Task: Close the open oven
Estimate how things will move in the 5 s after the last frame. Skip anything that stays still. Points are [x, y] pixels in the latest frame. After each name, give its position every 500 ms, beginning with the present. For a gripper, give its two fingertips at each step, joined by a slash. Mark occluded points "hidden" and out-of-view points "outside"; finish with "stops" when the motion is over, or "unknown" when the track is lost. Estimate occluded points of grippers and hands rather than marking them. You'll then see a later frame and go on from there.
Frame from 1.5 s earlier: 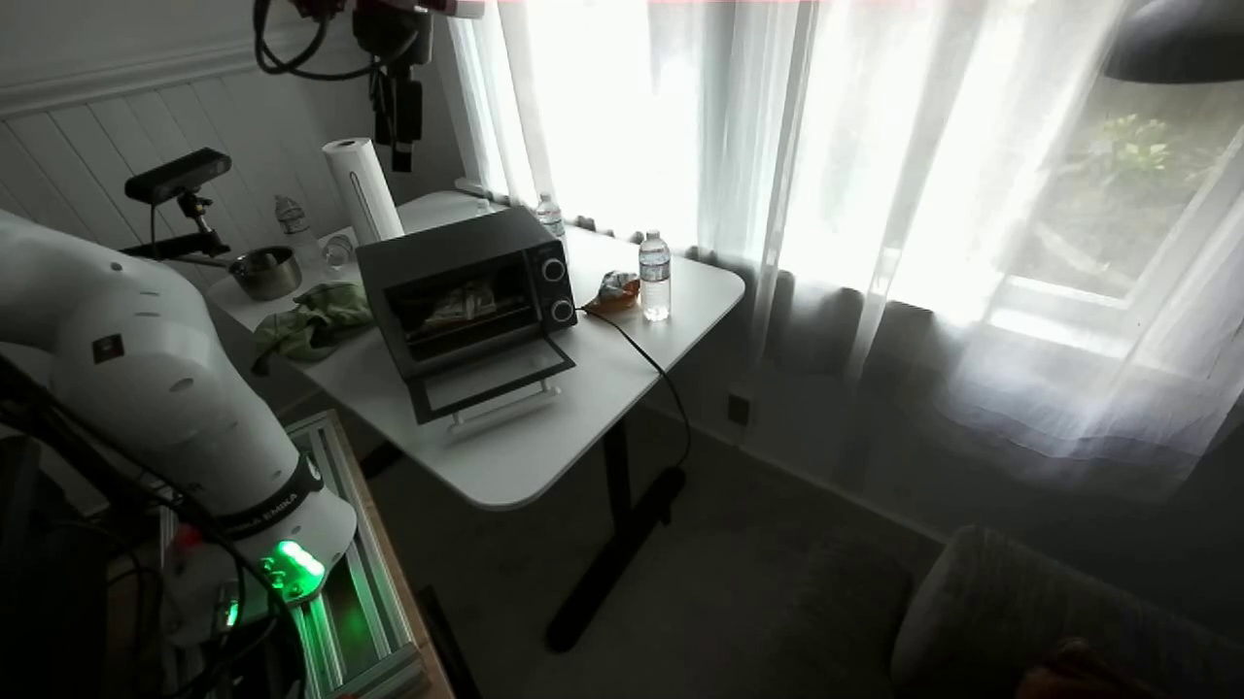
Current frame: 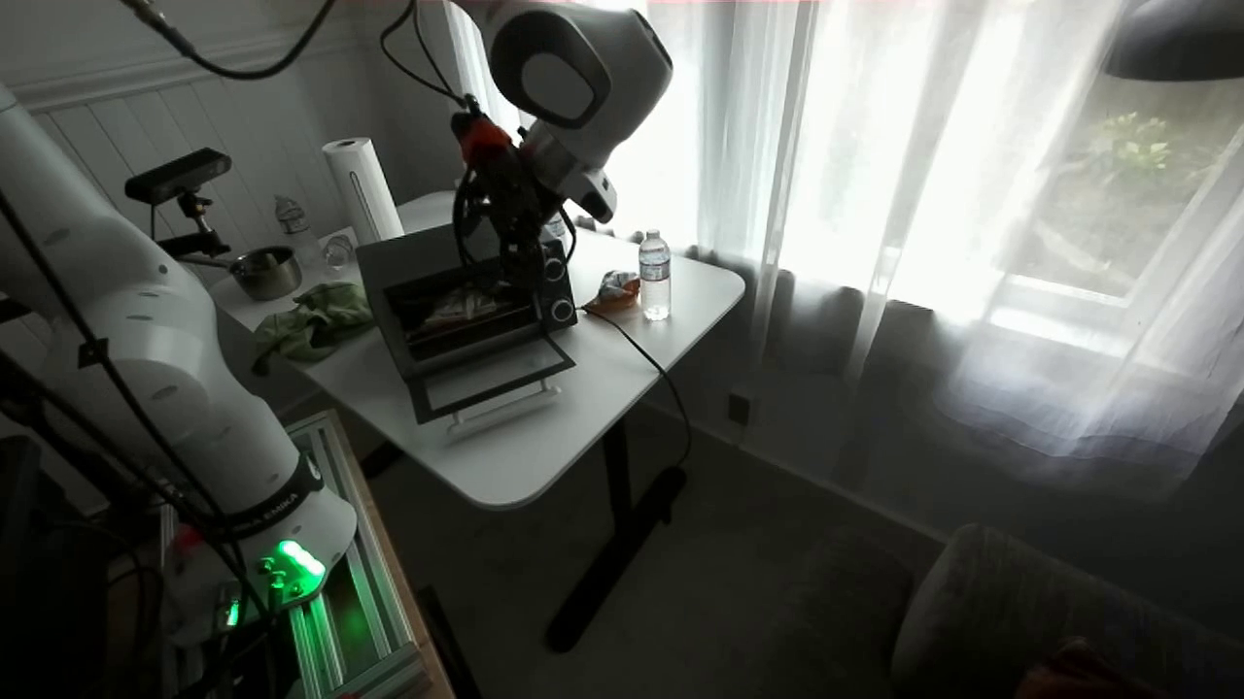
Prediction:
gripper: [490, 291]/[463, 241] [541, 337]/[515, 290] [545, 339]/[518, 291] [542, 352]/[520, 304] [545, 375]/[529, 327] [558, 375]/[545, 327] [568, 374]/[557, 327] [567, 376]/[554, 330] [566, 368]/[553, 322] [560, 356]/[547, 310] [553, 344]/[540, 296]

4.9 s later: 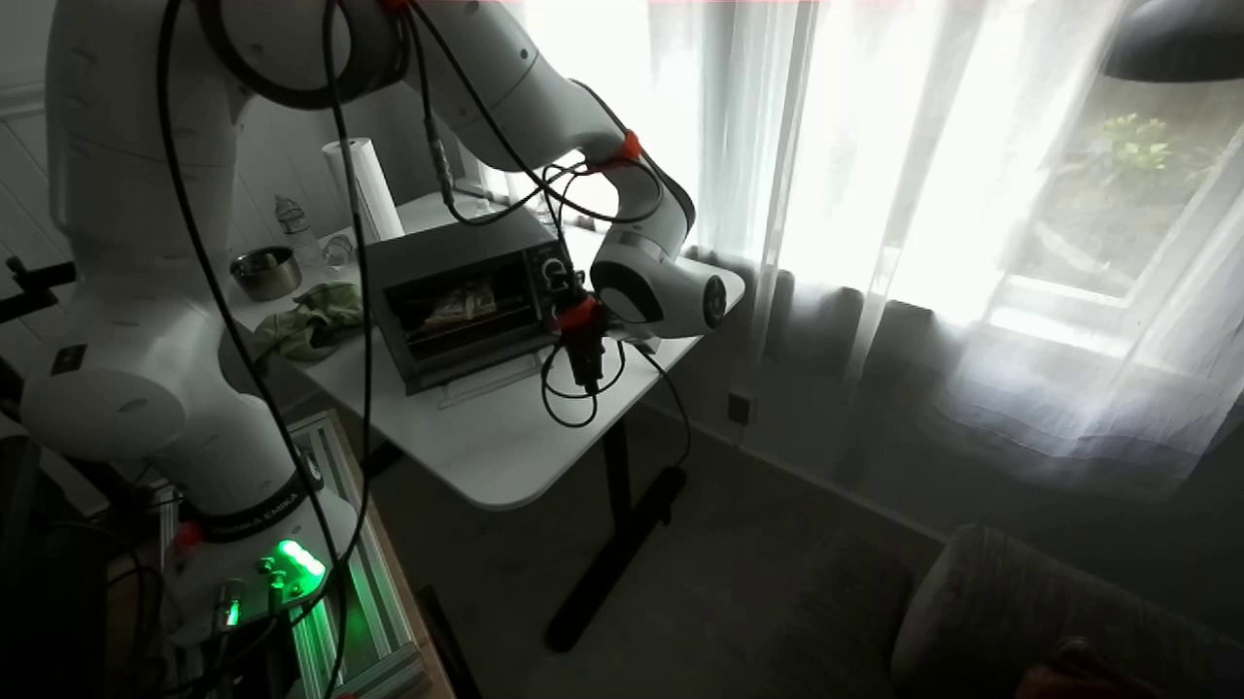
toaster oven door: [484, 365] [481, 357] [479, 349] [476, 340] [473, 331] [469, 323] [466, 317] stops
gripper: [554, 345]/[541, 298] [547, 335]/[534, 288] [534, 322]/[520, 275] [521, 308]/[504, 262] [516, 301]/[497, 255] [509, 289]/[488, 245] [506, 286]/[483, 243] [493, 284]/[470, 242] [507, 291]/[484, 247] [550, 298]/[522, 255] [576, 288]/[537, 252]

